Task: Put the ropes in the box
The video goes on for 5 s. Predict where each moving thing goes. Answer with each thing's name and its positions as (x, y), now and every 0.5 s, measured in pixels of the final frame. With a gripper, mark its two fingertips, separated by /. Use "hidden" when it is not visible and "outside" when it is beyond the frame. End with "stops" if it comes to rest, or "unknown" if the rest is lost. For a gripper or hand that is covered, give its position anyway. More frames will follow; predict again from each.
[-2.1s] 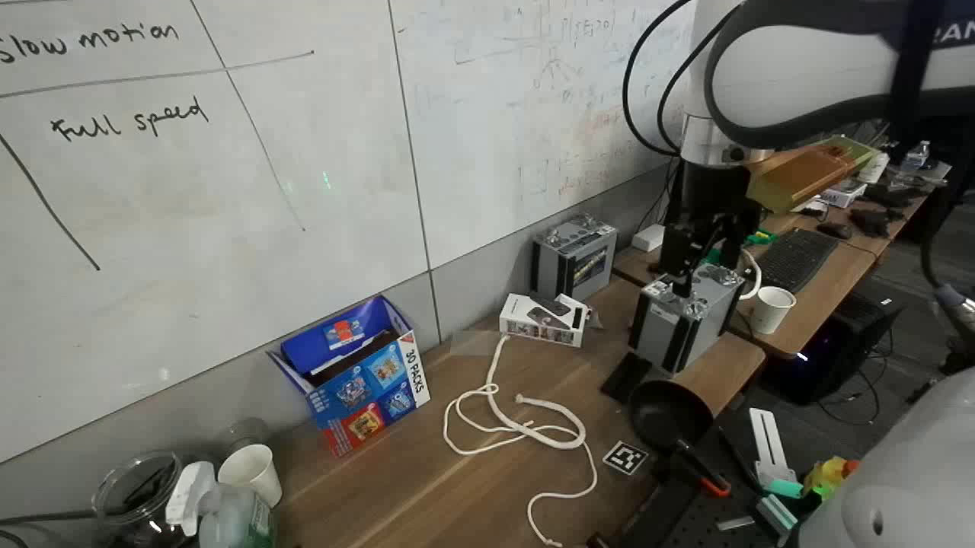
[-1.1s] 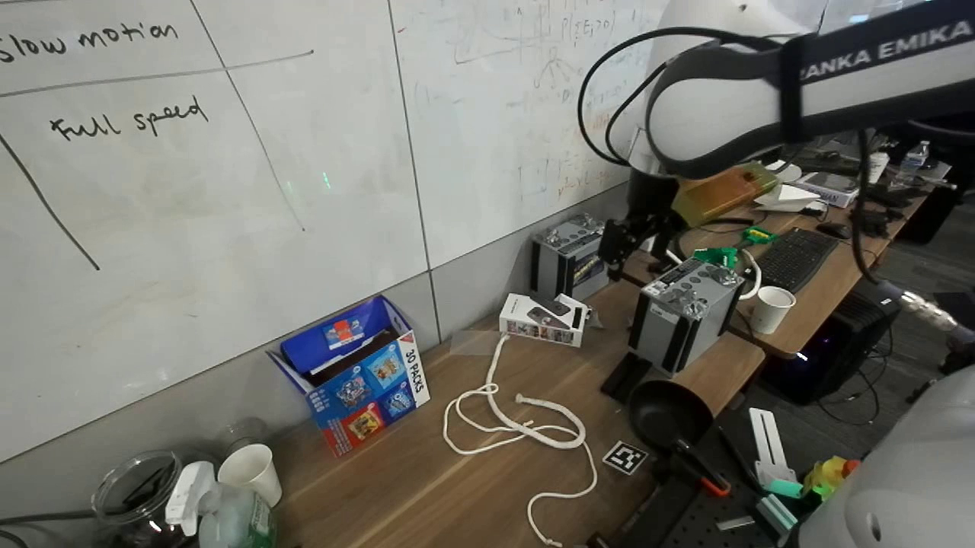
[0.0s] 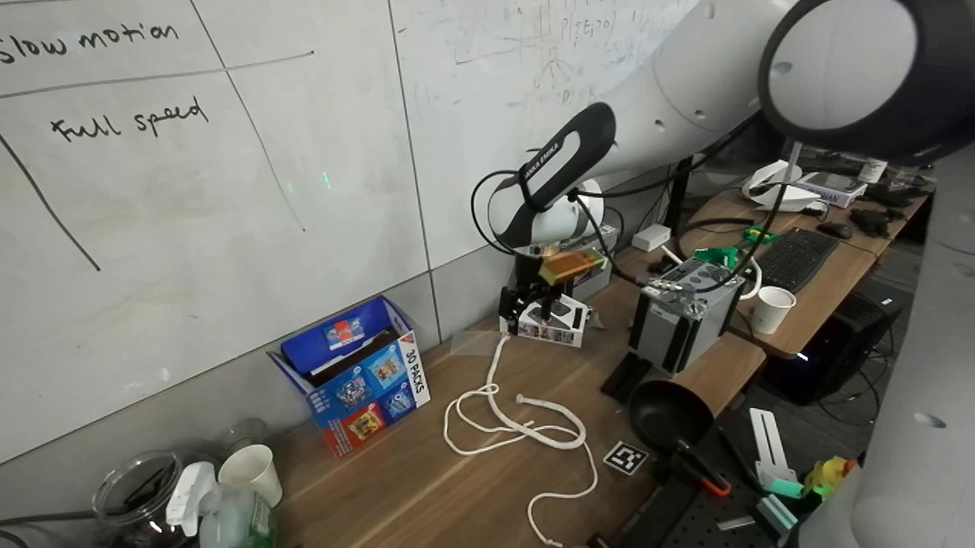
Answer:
thick white rope: (532, 406) (532, 406) (532, 406) (532, 406) (532, 406) (532, 406) (532, 406) (532, 406) (533, 403) (524, 390) (484, 353)
gripper: (545, 318)/(515, 332) (543, 358)/(520, 375) (533, 382)/(515, 404) (524, 398)/(505, 422) (521, 398)/(502, 423) (518, 400)/(499, 425) (519, 403)/(499, 429) (517, 406)/(500, 427) (511, 411)/(505, 417) (505, 396)/(502, 398) (481, 334)/(478, 335)

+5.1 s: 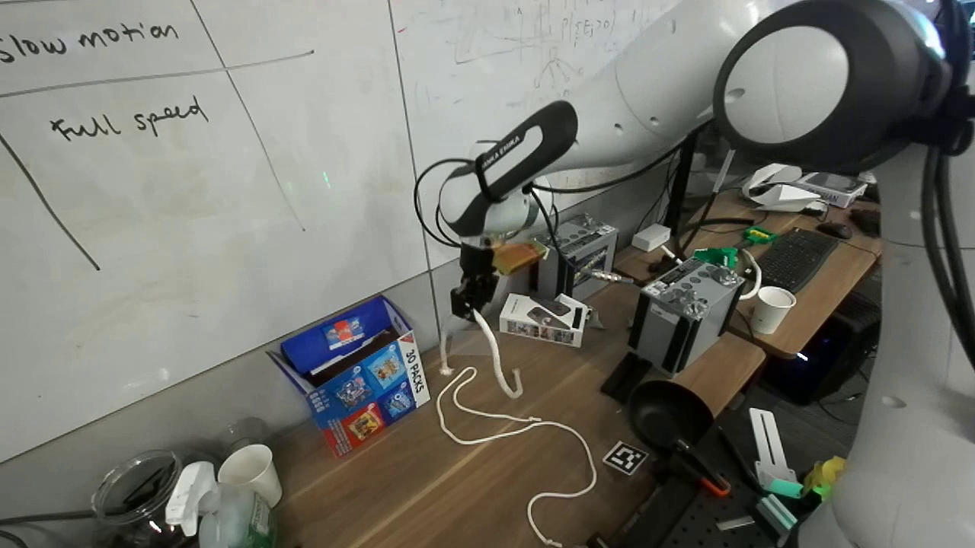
thick white rope: (478, 349) (425, 283) (357, 237) (340, 247) (344, 267) (349, 278) (351, 285) (353, 295) (355, 303) hidden hidden
gripper: (475, 324)/(473, 326) (420, 244)/(417, 245) (344, 176)/(339, 176) (324, 195)/(319, 195) (331, 220)/(327, 220) (334, 234)/(330, 235) (341, 247)/(338, 248) (342, 257)/(339, 258) (349, 260)/(339, 265) (367, 254)/(342, 267) (392, 265)/(361, 280)

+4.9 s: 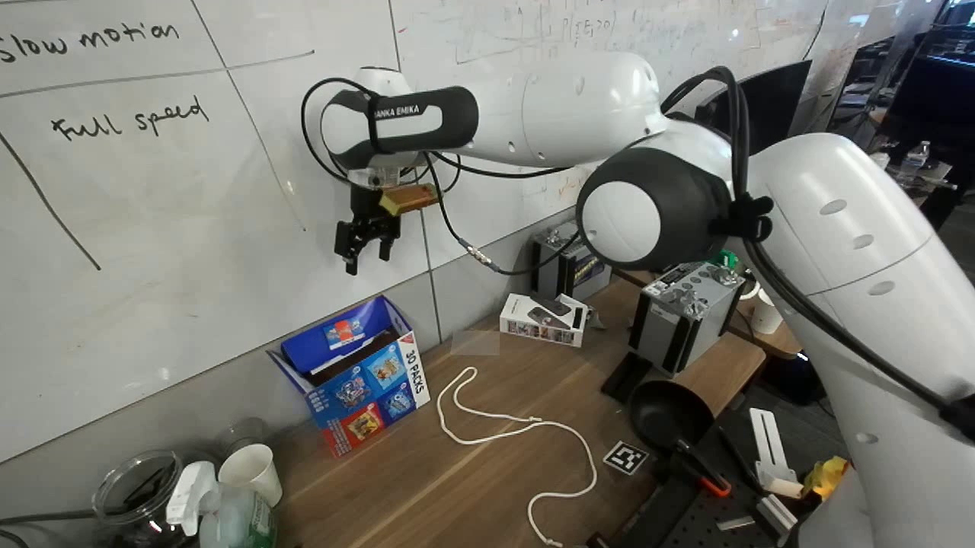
blue cardboard snack box: (353, 376) (353, 376) (353, 376) (354, 376) (360, 380) (388, 407) (421, 426) (405, 436) (378, 475) (386, 505) (389, 506)
gripper: (385, 259)/(355, 273) (406, 290)/(374, 306) (422, 309)/(391, 327) (433, 327)/(403, 346) (434, 342)/(420, 351) (459, 364)/(458, 365) (498, 375)/(497, 376) (494, 378)/(493, 379) (467, 421)/(466, 422) (475, 447)/(474, 448) (477, 440)/(472, 449)

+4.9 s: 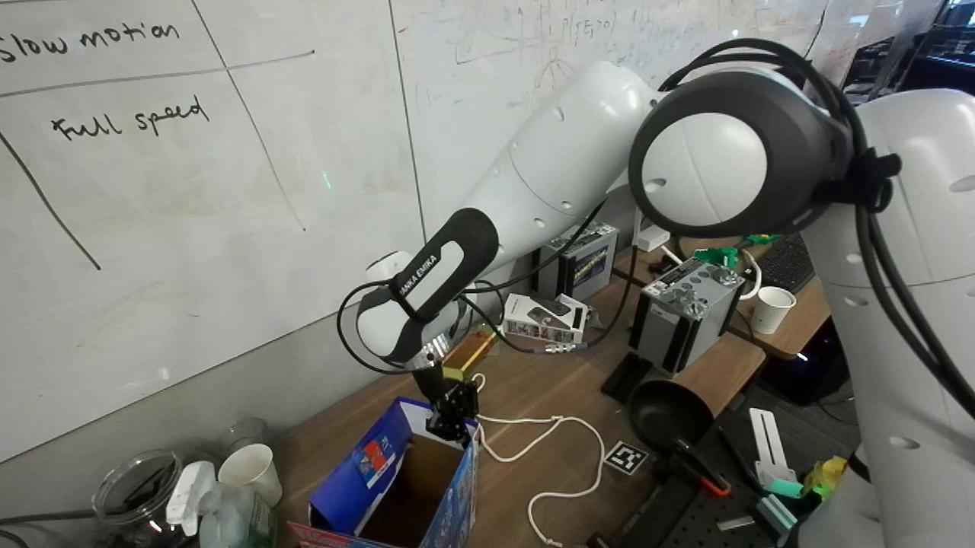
gripper: (477, 442)/(473, 448) (475, 426)/(459, 453) (459, 382)/(436, 416) (468, 305)/(442, 332) (505, 320)/(482, 344) (505, 352)/(483, 378) (499, 372)/(478, 398) (490, 392)/(469, 419) (487, 398)/(468, 425) stops

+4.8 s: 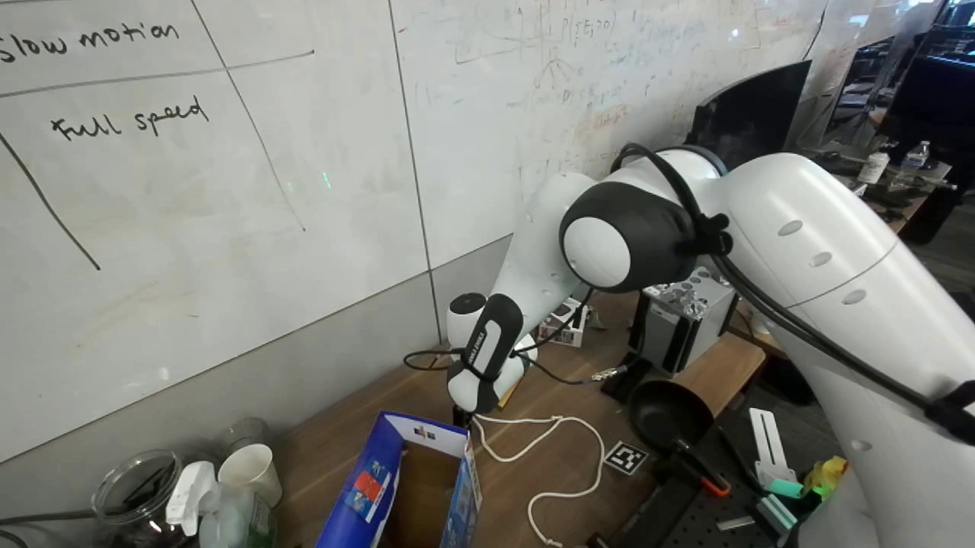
thin white rope: (532, 449) (533, 448) (535, 448) (532, 438) (518, 420) (480, 391) (435, 360) (392, 339) (392, 373) (400, 437) (409, 461)
gripper: (487, 400)/(469, 428) (481, 403)/(469, 423) (478, 407)/(475, 411) (477, 392)/(475, 395) (460, 348)/(458, 351) (433, 286)/(429, 289) (387, 218)/(381, 222) (318, 198)/(309, 203) (306, 260)/(298, 266) (313, 377)/(306, 385) (347, 454)/(343, 462)

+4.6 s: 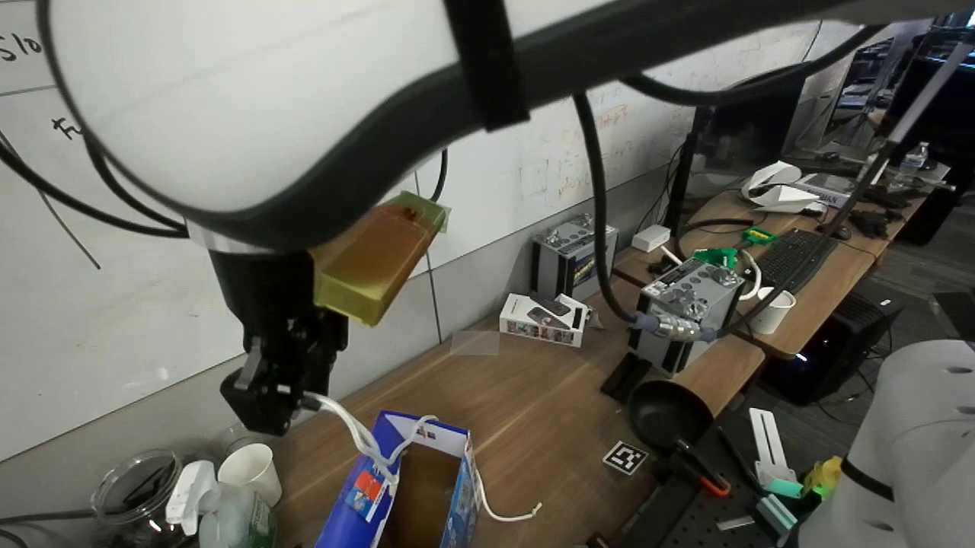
thin white rope: (402, 451) (410, 463) (418, 476) (424, 485) (421, 483) (439, 487) (454, 490) stops
gripper: (317, 399)/(311, 408) (357, 458)/(354, 466) (388, 465)/(387, 471) (386, 477)/(384, 483) (379, 473)/(377, 479) (385, 463)/(380, 484) (402, 417)/(391, 454) (449, 370)/(449, 402) (487, 363)/(496, 391) (491, 383)/(502, 411) (481, 397)/(500, 423)

